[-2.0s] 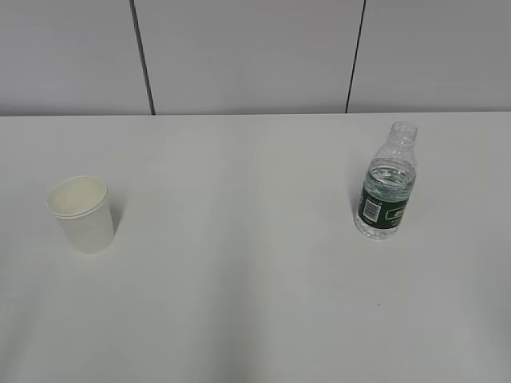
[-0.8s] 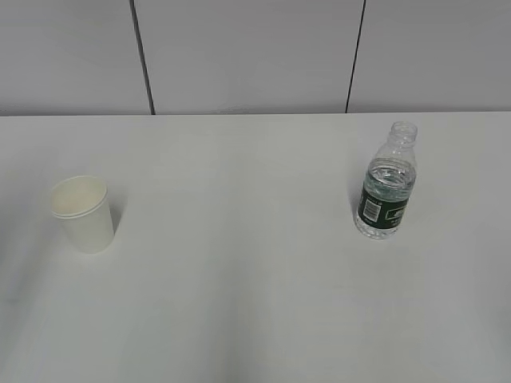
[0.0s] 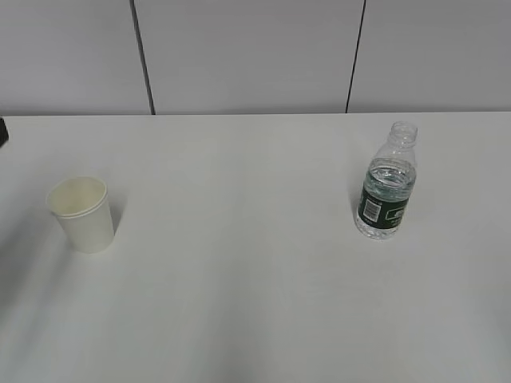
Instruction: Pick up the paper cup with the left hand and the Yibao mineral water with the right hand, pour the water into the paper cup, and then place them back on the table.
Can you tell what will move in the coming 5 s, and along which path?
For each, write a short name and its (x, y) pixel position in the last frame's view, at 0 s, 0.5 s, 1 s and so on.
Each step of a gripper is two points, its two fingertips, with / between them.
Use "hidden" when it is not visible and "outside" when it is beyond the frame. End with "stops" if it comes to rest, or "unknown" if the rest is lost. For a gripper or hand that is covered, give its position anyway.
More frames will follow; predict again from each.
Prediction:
white paper cup: (82, 214) (82, 214) (82, 214) (82, 214) (82, 214) (82, 214) (82, 214) (81, 213) (79, 210) (101, 208) (150, 202)
robot's left gripper: outside outside/(28, 224) (18, 226)/(62, 236) (44, 222)/(91, 233) (58, 229)/(103, 238) (70, 212)/(113, 219) (71, 208)/(113, 214) (73, 213)/(112, 218) (79, 214)/(108, 218) (93, 208)/(121, 214) (152, 183)/(181, 198)

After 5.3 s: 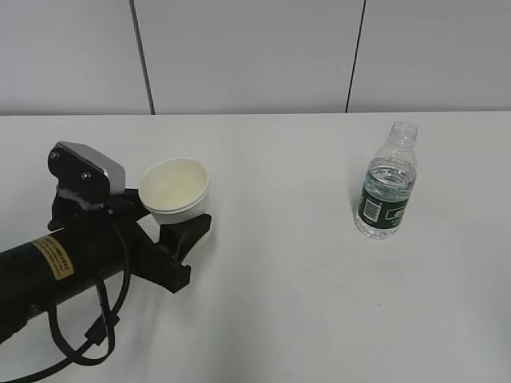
robot's right gripper: outside outside outside outside/(494, 32) outside (487, 211)/outside (414, 225)/(454, 207) (387, 207)/(428, 193) (372, 197)/(410, 186) (356, 198)/(391, 186) (359, 194)/(385, 185)

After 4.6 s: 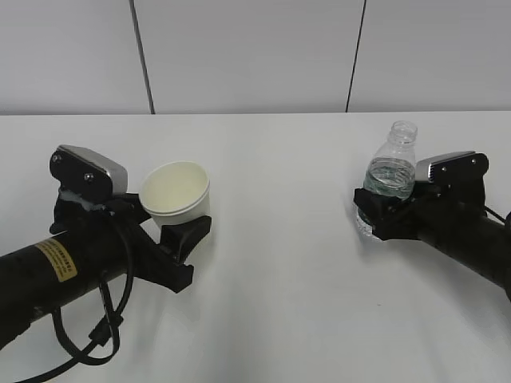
white paper cup: (177, 203) (177, 203) (187, 202) (200, 186) (206, 185) (210, 184) (210, 184) (210, 186) (210, 191) (210, 196) (209, 200)
clear water bottle with green label: (386, 184) (381, 183) (338, 162) (281, 125) (261, 114) (262, 114) (261, 113) (260, 114) (258, 116) (255, 118) (252, 119)
robot's left gripper: (179, 207)/(207, 224) (179, 207)/(207, 224) (185, 211)/(212, 230) (200, 187)/(227, 205) (206, 186)/(233, 204) (211, 184)/(238, 203) (212, 184)/(238, 203) (211, 184)/(238, 203) (209, 193)/(235, 213) (209, 194)/(235, 214) (208, 200)/(233, 220)
robot's right gripper: (357, 197)/(389, 185) (358, 195)/(383, 185) (319, 178)/(342, 164) (258, 141)/(281, 123) (243, 130)/(264, 109) (245, 133)/(262, 104) (243, 128)/(260, 99) (243, 128)/(259, 98) (245, 129)/(257, 97) (245, 126)/(254, 92) (247, 124)/(252, 91)

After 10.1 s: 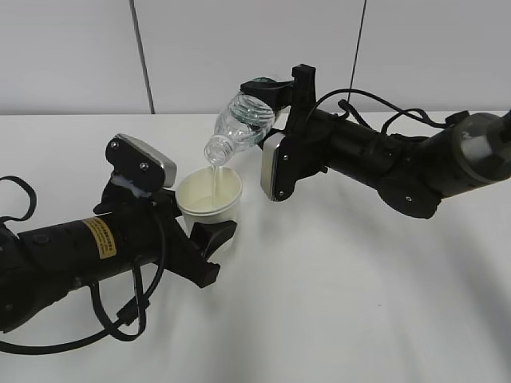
white paper cup: (209, 208) (209, 208) (209, 208) (209, 208) (208, 208) (188, 194) (144, 167) (146, 180) (147, 187) stops
clear water bottle with green label: (247, 118) (248, 120) (247, 119) (246, 119) (249, 114) (264, 116) (298, 132) (319, 144) (329, 147) (327, 140) (318, 143)
robot's left gripper: (208, 208)/(232, 228) (208, 208)/(232, 228) (208, 208)/(232, 228) (208, 208)/(232, 228) (207, 207)/(232, 227) (190, 197)/(217, 213) (138, 165)/(166, 175) (141, 180)/(167, 189) (146, 188)/(174, 198) (131, 204)/(166, 215) (94, 194)/(135, 205)
robot's right gripper: (244, 119)/(246, 87) (245, 121)/(246, 89) (246, 122)/(246, 90) (244, 122)/(246, 90) (235, 121)/(247, 88) (242, 121)/(264, 98) (278, 145)/(304, 131) (304, 166)/(332, 156) (304, 164)/(332, 155) (302, 157)/(331, 147) (294, 151)/(321, 141)

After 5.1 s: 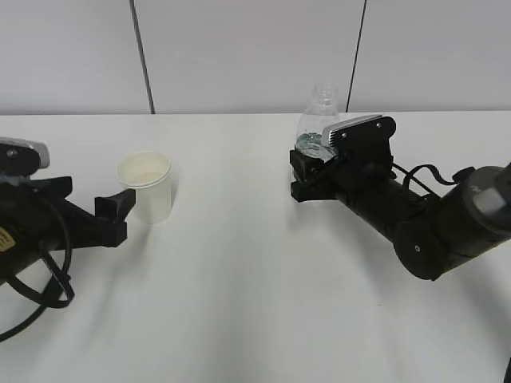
clear water bottle with green label: (317, 144) (315, 155) stops
robot's left gripper: (88, 186)/(131, 196) (61, 144)/(106, 152) (69, 139)/(113, 148) (74, 138)/(118, 149) (61, 153)/(106, 165) outside/(30, 247) outside outside outside outside outside
robot's right gripper: (293, 155)/(320, 145) (292, 167)/(318, 158) (289, 168)/(322, 157) (298, 198)/(334, 185) (316, 182)/(354, 167) (408, 215)/(455, 196) outside outside outside outside outside

